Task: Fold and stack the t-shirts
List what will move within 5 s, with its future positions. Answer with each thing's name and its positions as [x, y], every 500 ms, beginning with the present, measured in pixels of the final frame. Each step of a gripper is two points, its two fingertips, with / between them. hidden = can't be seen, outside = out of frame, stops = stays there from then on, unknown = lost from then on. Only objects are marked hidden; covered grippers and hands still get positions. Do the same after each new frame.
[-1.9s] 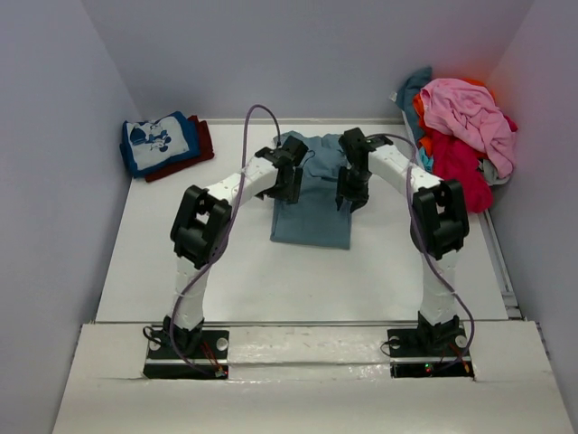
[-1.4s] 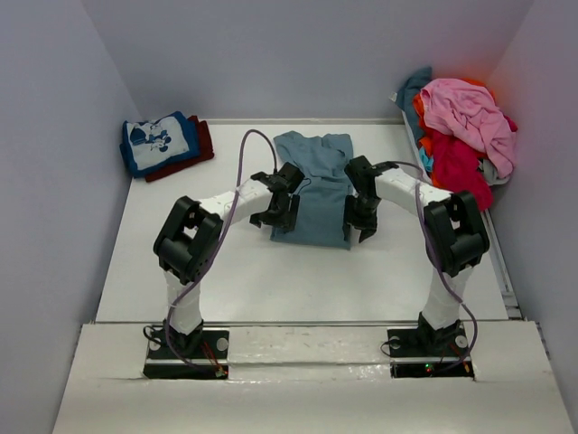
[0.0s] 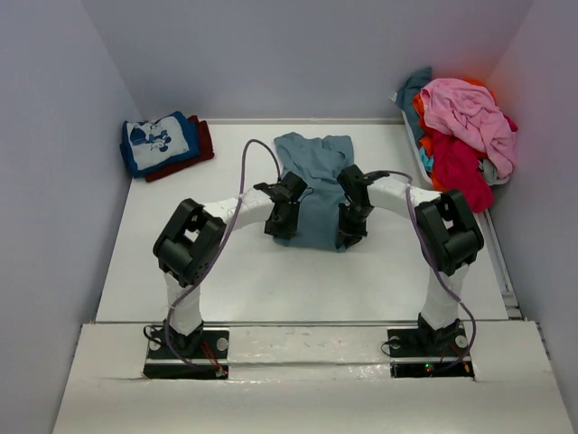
gray-blue t-shirt: [312, 192] [311, 201] [310, 211] [312, 218] [304, 220] [302, 208] [303, 203] [303, 203] [303, 202] [303, 199] [304, 196]
robot's left gripper: [278, 236]/[290, 237] [281, 242]/[281, 242] [279, 238]/[279, 238] [274, 236]/[274, 236] [272, 199]/[272, 199] [276, 182]/[276, 182] [285, 170]/[285, 170] [286, 175]/[286, 175] [270, 174]/[294, 175] [263, 163]/[290, 164] [260, 180]/[289, 182]
robot's right gripper: [337, 247]/[342, 248] [339, 245]/[340, 246] [344, 239]/[345, 239] [347, 240]/[348, 240] [339, 212]/[340, 212] [343, 187]/[344, 188] [343, 187]/[344, 187] [342, 185]/[343, 186] [336, 182]/[352, 186] [335, 175]/[355, 180] [340, 181]/[344, 182]

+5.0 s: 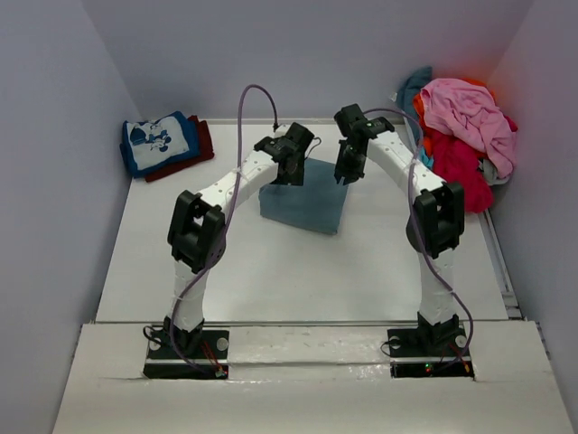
gray-blue t-shirt: [304, 196] [304, 197] [303, 199] [302, 198] [297, 198] [312, 198] [314, 201] [320, 205] [324, 209] [321, 211] [318, 211]
robot's left gripper: [260, 180]/[288, 182] [262, 204]/[288, 207] [261, 211]/[287, 211] [262, 176]/[290, 176] [242, 202]/[268, 201] [257, 203]/[282, 200] [260, 203]/[286, 200] [278, 204]/[303, 204] [298, 217]/[320, 215] [296, 221]/[317, 216] [257, 217]/[281, 209]
robot's right gripper: [340, 181]/[344, 182] [331, 201]/[335, 202] [328, 203]/[334, 204] [326, 181]/[340, 184] [330, 193]/[346, 196] [325, 195]/[340, 199] [331, 214]/[343, 216] [333, 220]/[345, 222] stops

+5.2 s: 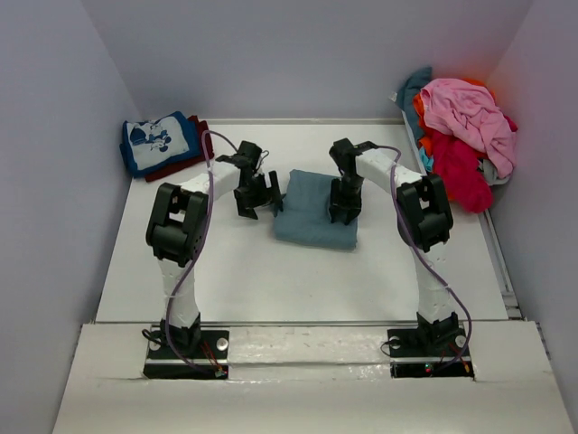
gray-blue t-shirt: [318, 211] [318, 211] [318, 211] [318, 211] [318, 211] [318, 211] [318, 211] [315, 203] [297, 164] [259, 145] [220, 130]
robot's left gripper: [257, 218]/[282, 210] [276, 221]/[296, 211] [282, 227]/[299, 215] [275, 228]/[291, 214] [270, 225]/[286, 212] [285, 227]/[299, 213] [296, 223]/[299, 221] [295, 215]/[296, 214] [284, 159]/[285, 159] [253, 130]/[254, 130] [220, 114]/[221, 114]
robot's right gripper: [332, 221]/[344, 223] [332, 221]/[344, 223] [332, 221]/[344, 223] [331, 221]/[344, 224] [331, 221]/[344, 224] [331, 221]/[344, 224] [331, 221]/[344, 224] [330, 220]/[345, 223] [335, 210]/[356, 214] [342, 224]/[363, 228] [340, 230]/[361, 233]

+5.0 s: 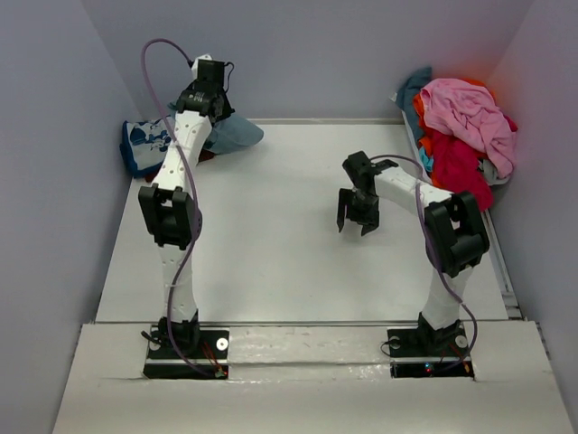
gray-blue t-shirt: [219, 129] [199, 120] [187, 100] [136, 74] [136, 92] [153, 118] [144, 109] [136, 102] [133, 84] [149, 114] [147, 121]
robot's left gripper: [220, 114]/[221, 114] [201, 105]/[202, 104] [190, 84]/[191, 83] [139, 60]/[140, 60] [138, 74]/[139, 73] [151, 103]/[151, 102] [137, 96]/[138, 95] [130, 83]/[131, 83] [123, 62]/[124, 61] [138, 105]/[139, 104] [140, 113]/[141, 112]
robot's right gripper: [340, 230]/[361, 233] [342, 233]/[362, 236] [343, 233]/[363, 236] [340, 233]/[361, 236] [338, 234]/[359, 236] [336, 233]/[357, 235] [337, 235]/[357, 237] [339, 238]/[359, 240] [342, 241]/[363, 242] stops

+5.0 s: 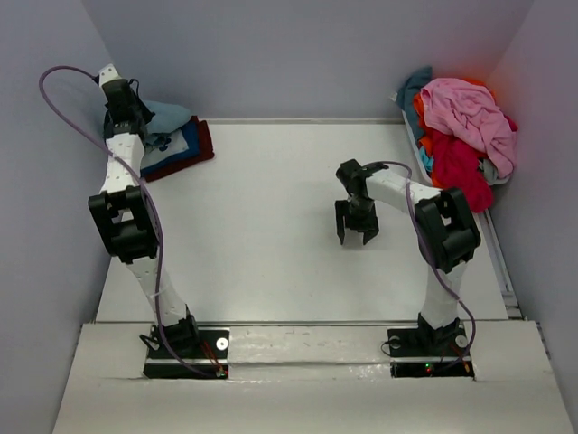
gray-blue t-shirt: [147, 121] [159, 137] [170, 138] [164, 114] [152, 107] [143, 108] [153, 124] [160, 135] [161, 137] [160, 142] [158, 148]
robot's left gripper: [140, 113]/[141, 112] [167, 136]/[167, 135] [181, 131]/[182, 131] [160, 86]/[161, 85] [145, 78]/[146, 78] [137, 85]/[137, 84] [171, 137]/[186, 129] [180, 144]/[202, 133] [168, 121]/[193, 110] [168, 132]/[187, 120] [173, 168]/[191, 154]
robot's right gripper: [342, 243]/[363, 243] [340, 249]/[360, 249] [335, 245]/[355, 245] [335, 245]/[356, 245] [339, 249]/[360, 249] [337, 246]/[358, 245] [335, 249]/[356, 249] [335, 255]/[356, 254] [332, 249]/[352, 248] [334, 252]/[355, 251] [334, 253]/[355, 253]

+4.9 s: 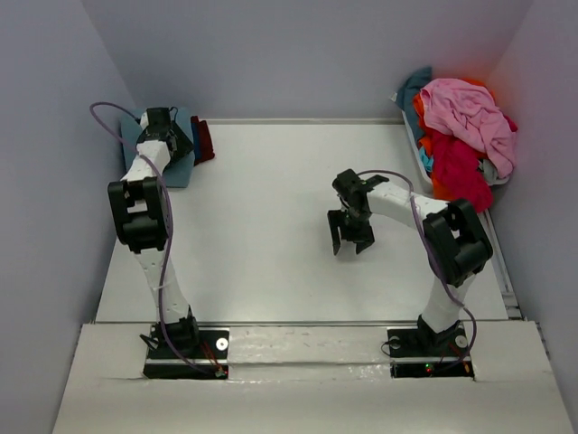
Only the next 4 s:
robot's left gripper: [170, 166]/[187, 152] [171, 151]/[189, 137] [162, 139]/[179, 124] [165, 138]/[180, 122] [165, 136]/[182, 121] [188, 112]/[211, 100] [239, 152]/[262, 146] [231, 147]/[256, 140] [232, 149]/[258, 143]
robot's right gripper: [334, 253]/[355, 252] [334, 253]/[354, 252] [334, 252]/[354, 252] [332, 248]/[352, 247] [335, 246]/[356, 245] [349, 196]/[374, 198] [408, 128]/[432, 140] [388, 152]/[414, 162] [373, 181]/[400, 191]

